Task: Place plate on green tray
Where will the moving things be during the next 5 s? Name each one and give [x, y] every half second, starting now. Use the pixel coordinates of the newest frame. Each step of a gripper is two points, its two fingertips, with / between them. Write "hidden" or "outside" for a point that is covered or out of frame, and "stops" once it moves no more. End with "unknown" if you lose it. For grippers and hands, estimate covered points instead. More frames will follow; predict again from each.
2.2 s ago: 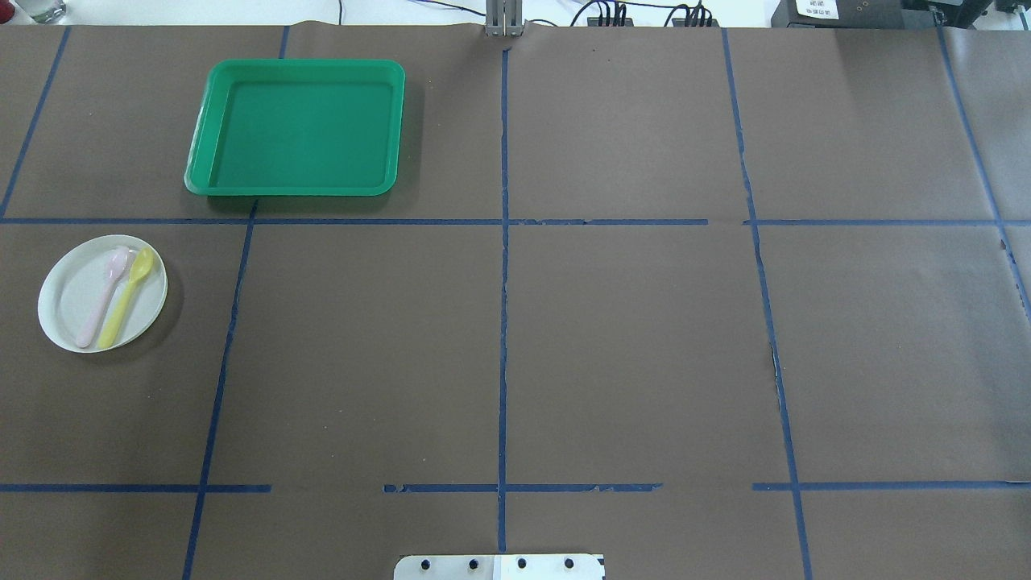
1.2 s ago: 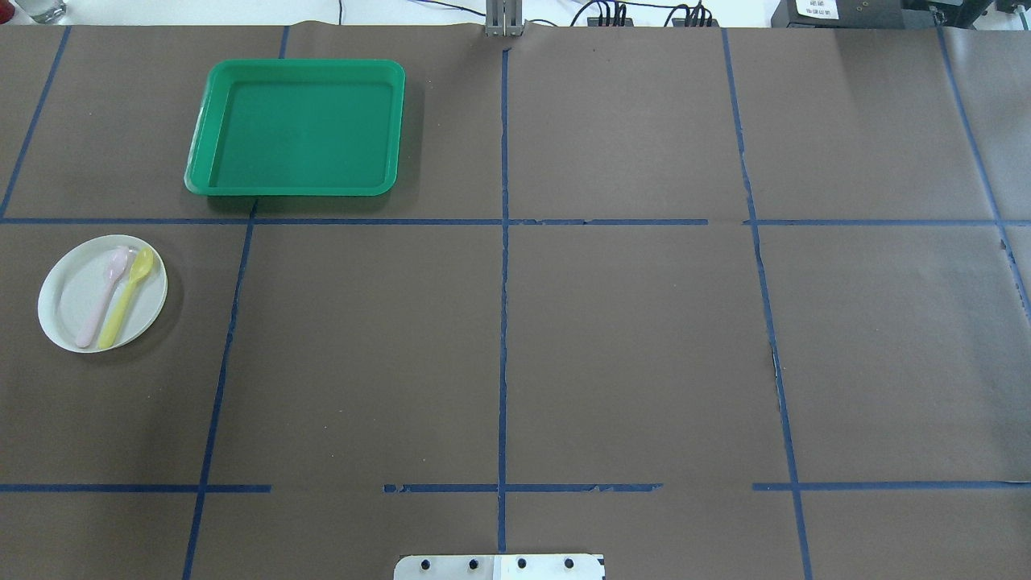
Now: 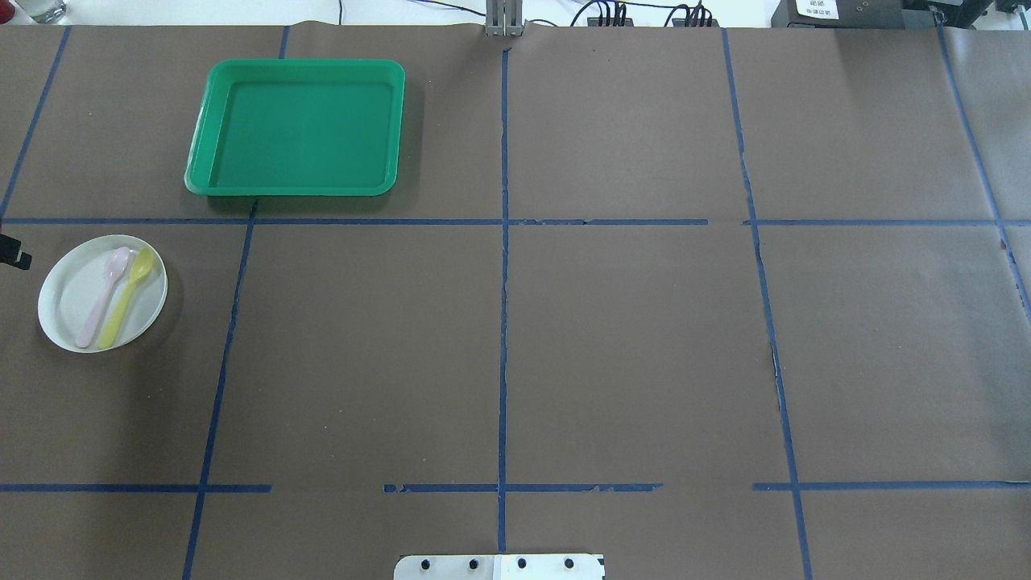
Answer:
white plate: [103, 293] [103, 293] [103, 293] [103, 293] [103, 293] [104, 294] [108, 295] [110, 297] [107, 298] [135, 260] [190, 204]
pink plastic spoon: [105, 295] [105, 295] [105, 295] [105, 295] [105, 295] [106, 295] [110, 295] [116, 299] [119, 301] [147, 263] [200, 207]
yellow plastic spoon: [127, 295] [127, 295] [127, 295] [127, 295] [127, 295] [129, 295] [134, 297] [140, 300] [139, 301] [165, 260] [218, 202]
robot's left gripper: outside/[28, 263] [10, 277]/[63, 281] [17, 281]/[70, 284] [17, 282]/[69, 286] [26, 288]/[77, 293] [44, 292]/[74, 295] [60, 293]/[64, 293] [60, 297]/[63, 297] [50, 293]/[52, 293] [100, 242]/[101, 241] [164, 176]/[166, 176]

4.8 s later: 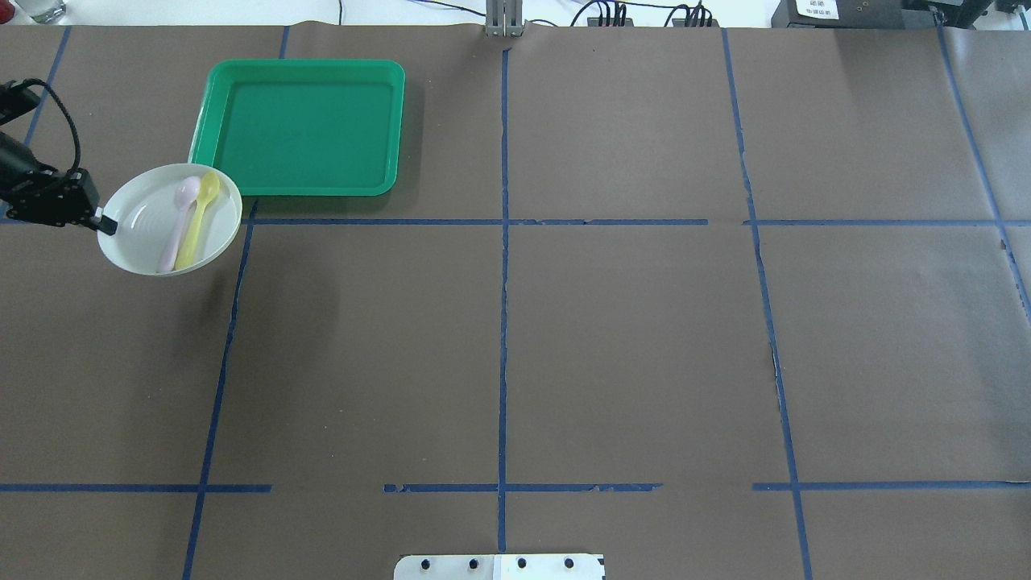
white plate: [169, 219] [223, 181] [276, 143] [302, 128] [302, 134] stops
pink plastic spoon: [180, 222] [230, 183] [280, 143] [304, 127] [305, 133] stops
yellow plastic spoon: [198, 217] [248, 178] [297, 139] [321, 124] [322, 129] stops
robot's left gripper: [143, 198]/[144, 198] [195, 153]/[196, 152] [245, 151]/[246, 150] [256, 160]/[257, 159] [247, 165]/[258, 155] [218, 159]/[255, 125] [178, 141]/[220, 110] [92, 107]/[143, 87] [0, 103]/[59, 102] outside outside

